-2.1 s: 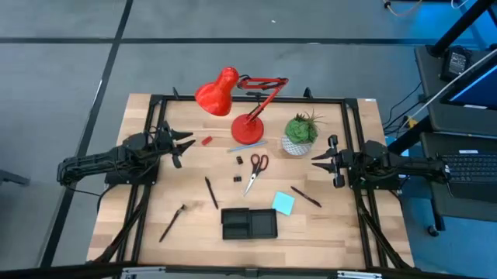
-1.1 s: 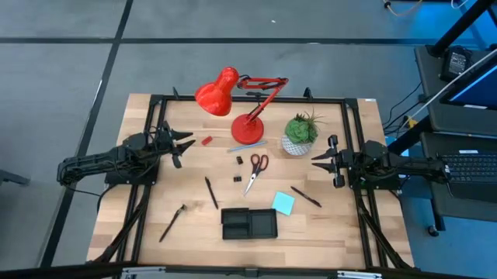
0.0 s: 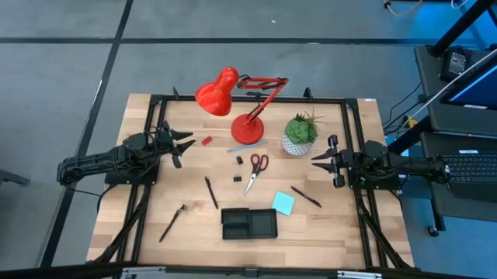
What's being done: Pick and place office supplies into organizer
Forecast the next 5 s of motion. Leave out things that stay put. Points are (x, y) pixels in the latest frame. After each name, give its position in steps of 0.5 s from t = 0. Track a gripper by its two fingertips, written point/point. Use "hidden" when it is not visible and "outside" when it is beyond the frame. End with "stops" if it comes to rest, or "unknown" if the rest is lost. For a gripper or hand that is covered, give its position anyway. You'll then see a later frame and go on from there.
robot's left gripper: (194, 134)/(196, 140) (194, 134)/(196, 140) (194, 134)/(196, 140) (194, 134)/(196, 140) (194, 134)/(196, 140) (193, 133)/(196, 140) (201, 143)/(202, 150) (218, 150)/(218, 159) (230, 150)/(230, 158) (236, 153)/(235, 161) (238, 155)/(237, 162)

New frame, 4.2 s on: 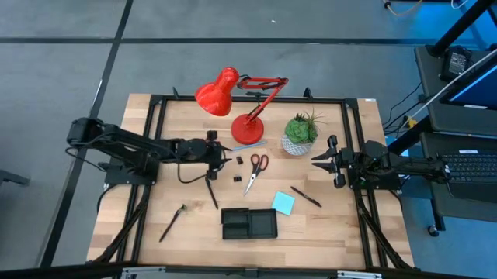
black binder clip: (237, 179) (237, 179) (237, 179) (237, 179) (237, 179) (237, 178) (237, 176) (238, 174) (237, 180) (240, 206) (241, 228)
robot's left gripper: (233, 151)/(232, 159) (237, 155)/(236, 162) (238, 157)/(238, 164) (238, 165)/(239, 171) (237, 169)/(238, 175) (238, 172)/(240, 177) (240, 173)/(241, 175) (241, 174)/(241, 174) (240, 179)/(240, 179) (238, 206)/(238, 206) (244, 238)/(244, 238)

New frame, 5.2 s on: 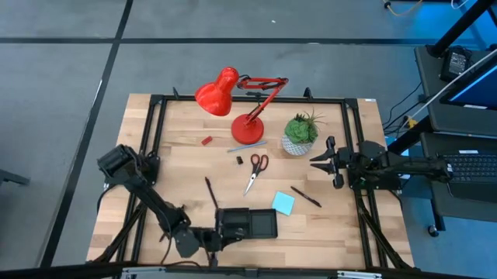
robot's left gripper: (242, 237)/(242, 238) (240, 233)/(240, 233) (237, 232)/(237, 232) (237, 231)/(237, 233) (238, 232)/(238, 235) (235, 232)/(235, 236) (207, 212)/(208, 215) (176, 217)/(178, 219) (178, 210)/(181, 212) stops

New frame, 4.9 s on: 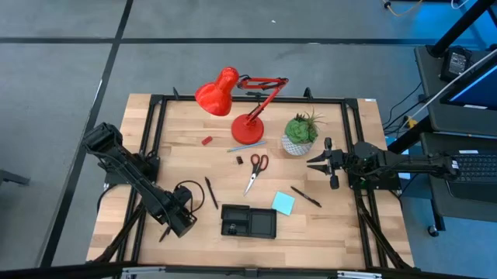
black binder clip: hidden hidden hidden hidden hidden hidden (208, 219) (216, 225) (224, 229) (228, 228) (231, 227)
robot's left gripper: (177, 209)/(182, 213) (175, 208)/(180, 211) (177, 210)/(182, 213) (178, 210)/(180, 212) (179, 211)/(179, 211) (181, 212)/(181, 212) (193, 214)/(193, 214) (218, 231)/(218, 231) (223, 229)/(223, 229) stops

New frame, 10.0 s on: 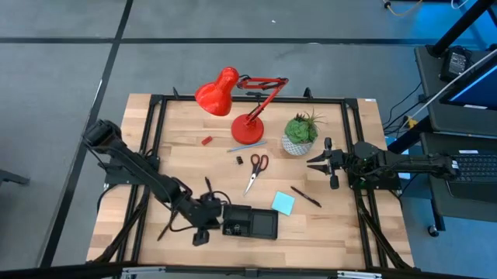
robot's left gripper: (220, 226)/(220, 228) (212, 203)/(213, 205) (213, 204)/(214, 206) (217, 196)/(216, 200) (221, 182)/(220, 190) (218, 177)/(217, 184) (211, 177)/(208, 183) (213, 179)/(210, 186) (212, 180)/(208, 186) stops

